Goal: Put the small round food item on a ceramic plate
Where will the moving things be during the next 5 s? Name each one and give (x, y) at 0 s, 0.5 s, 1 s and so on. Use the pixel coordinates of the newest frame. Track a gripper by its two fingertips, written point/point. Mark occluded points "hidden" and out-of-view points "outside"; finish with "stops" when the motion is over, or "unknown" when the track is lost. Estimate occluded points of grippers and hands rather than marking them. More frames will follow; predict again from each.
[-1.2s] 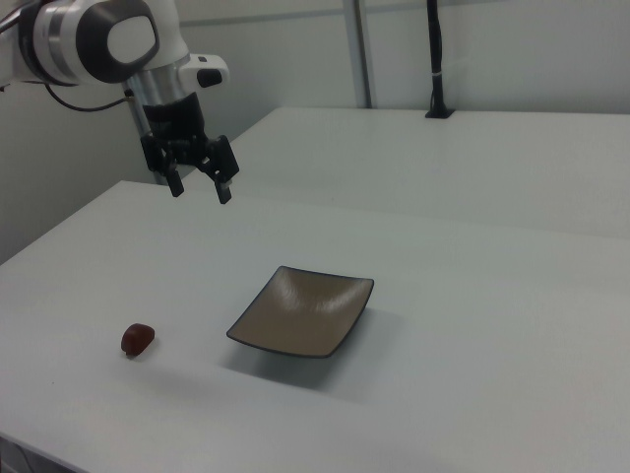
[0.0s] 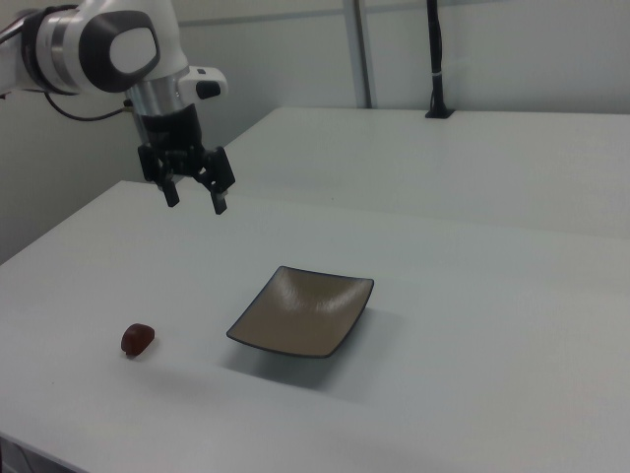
small dark red round food item: (138, 340) (138, 340) (138, 340) (138, 340) (138, 340) (138, 340) (138, 340) (140, 341) (146, 317) (158, 281) (193, 262)
gripper: (221, 212)/(178, 206) (190, 232)/(146, 225) (150, 259)/(108, 252) (145, 293)/(109, 283) (145, 323)/(111, 312) (150, 333)/(115, 322) (154, 339)/(120, 328) (154, 348)/(129, 342) (146, 339)/(140, 337) (160, 279)/(154, 277) (194, 228)/(186, 226)

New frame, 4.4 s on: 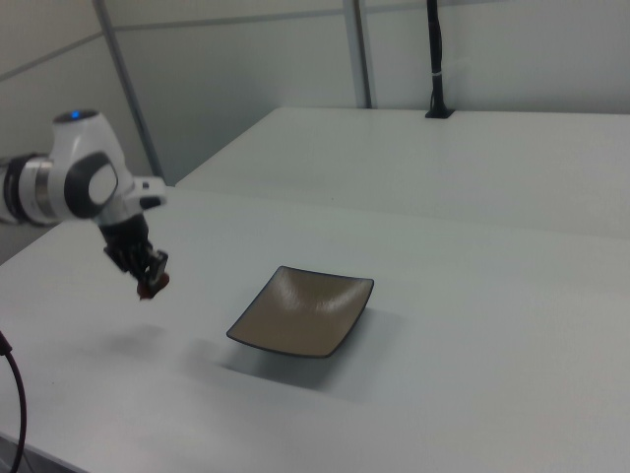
small dark red round food item: (153, 284) (188, 265) (224, 246) (253, 246) (272, 273) (290, 300) (300, 314) stops
gripper: (156, 290)/(150, 288) (188, 232)/(181, 230) (226, 228)/(216, 226) (265, 255)/(255, 254) (290, 286)/(279, 285) (308, 319)/(296, 317) (321, 321)/(294, 318) (327, 288)/(284, 284) (282, 211)/(239, 204) (252, 178)/(208, 169) (230, 188)/(185, 179)

